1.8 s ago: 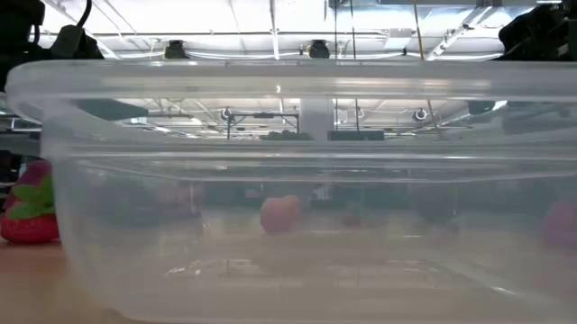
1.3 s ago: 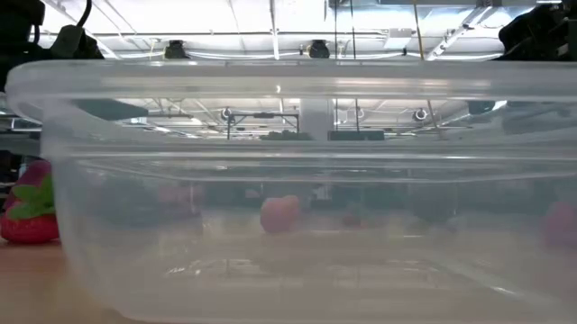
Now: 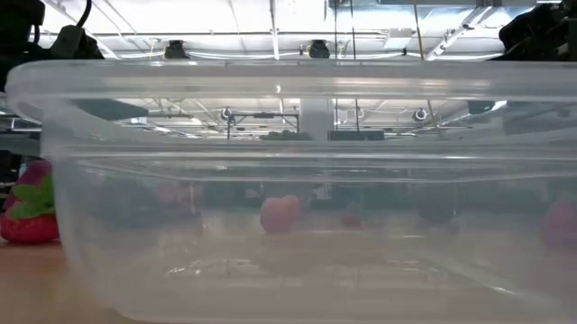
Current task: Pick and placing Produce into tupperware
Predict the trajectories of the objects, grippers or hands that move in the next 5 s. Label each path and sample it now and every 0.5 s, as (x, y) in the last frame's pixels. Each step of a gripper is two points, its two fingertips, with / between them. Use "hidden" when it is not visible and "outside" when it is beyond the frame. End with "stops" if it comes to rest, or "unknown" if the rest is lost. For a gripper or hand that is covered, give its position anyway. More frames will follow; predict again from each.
left gripper: (147, 112)/(137, 113) (147, 112)/(137, 114) (135, 80)/(129, 91) (119, 40)/(118, 61) (109, 24)/(109, 49) (107, 37)/(105, 59) stops
right gripper: (469, 112)/(477, 111) (458, 52)/(447, 64) outside outside outside (392, 53)/(400, 53) (391, 57)/(396, 56) (396, 71)/(403, 69) (402, 85)/(411, 82) (387, 82)/(398, 78) (397, 95)/(401, 93)

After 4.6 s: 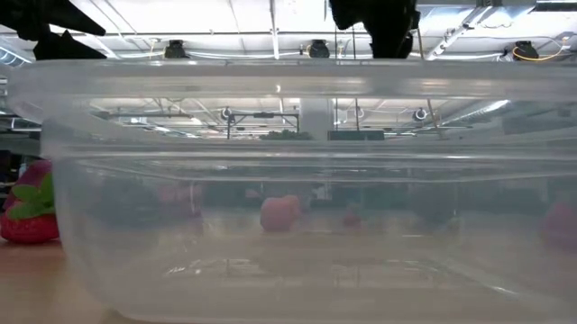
right gripper: (383, 80)/(394, 76) (401, 99)/(403, 97) (419, 118)/(411, 117) (436, 137)/(420, 137) (433, 138)/(415, 137) (434, 147)/(419, 145) (436, 170)/(420, 167) (438, 195)/(420, 192) (439, 206)/(420, 202) stops

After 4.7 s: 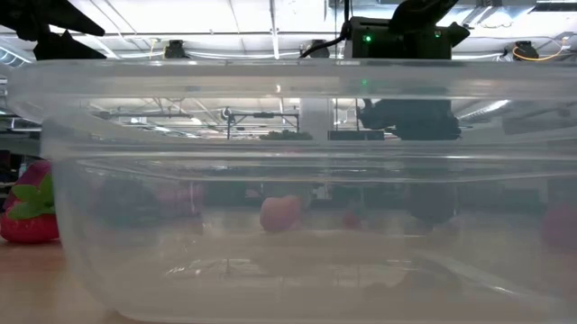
brown toy kiwi: (434, 199) (434, 199) (434, 199) (433, 200) (432, 200) (431, 184) (415, 141) (389, 87) (363, 33) hidden hidden
right gripper: (439, 206)/(420, 202) (441, 204)/(422, 201) (442, 206)/(423, 202) (441, 209)/(424, 206) (440, 211)/(424, 207) (439, 194)/(423, 192) (419, 148)/(410, 150) (388, 90)/(388, 98) (357, 31)/(367, 45) outside outside

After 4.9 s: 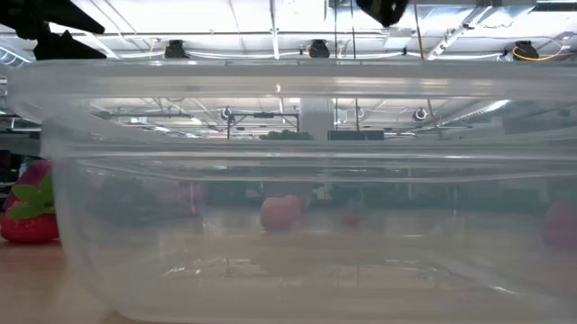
brown toy kiwi: hidden hidden hidden (352, 0) (376, 61) (386, 97) (396, 69) (393, 52) (435, 102) (421, 99) (418, 107)
left gripper: (105, 32)/(107, 57) (114, 44)/(108, 62) (122, 57)/(110, 70) (129, 72)/(113, 81) stops
right gripper: outside outside outside (336, 0)/(352, 0) (351, 42)/(371, 74) (365, 96)/(379, 114) (358, 50)/(381, 86) (348, 20)/(374, 68) (412, 104)/(415, 121) (397, 97)/(403, 117) (402, 110)/(404, 126)

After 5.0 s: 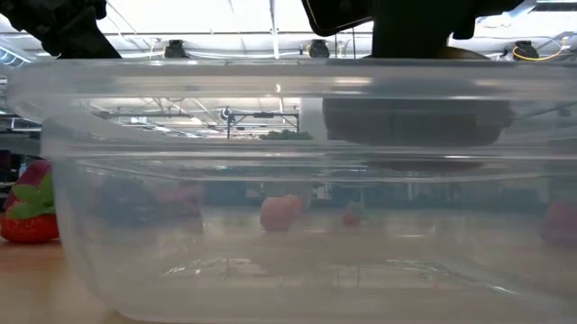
brown toy kiwi: (418, 107) (424, 94) (430, 82) (457, 97) (464, 99) (450, 95) (432, 91) (426, 96) (415, 142) (407, 200) (420, 200)
right gripper: (402, 110)/(404, 126) (405, 86)/(408, 112) (408, 63)/(411, 97) (440, 81)/(429, 114) (448, 78)/(431, 121) (432, 69)/(418, 118) (412, 60)/(403, 114) (410, 64)/(396, 117) (427, 86)/(390, 127) (379, 107)/(362, 126) (239, 71)/(304, 93)

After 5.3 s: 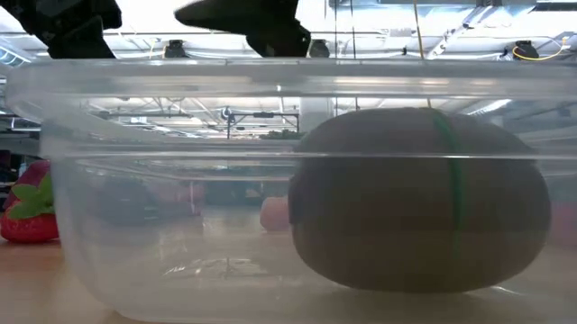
dark purple toy grapes: (125, 200) (125, 200) (125, 200) (125, 200) (125, 200) (125, 200) (125, 200) (130, 174) (138, 142) (162, 105) (190, 47)
left gripper: (128, 83)/(113, 89) (136, 121)/(120, 117) (133, 149)/(128, 144) (131, 177)/(136, 171) (127, 198)/(140, 192) (123, 209)/(140, 203) (122, 212)/(138, 206) (125, 187)/(141, 182) (132, 156)/(146, 152) (154, 121)/(168, 118) (181, 50)/(192, 56)
right gripper: (176, 15)/(266, 63) (192, 10)/(270, 38) (199, 16)/(273, 39) (205, 22)/(276, 41) (208, 24)/(277, 40) (205, 17)/(274, 36) (210, 3)/(271, 17) outside outside outside (337, 25)/(351, 31)

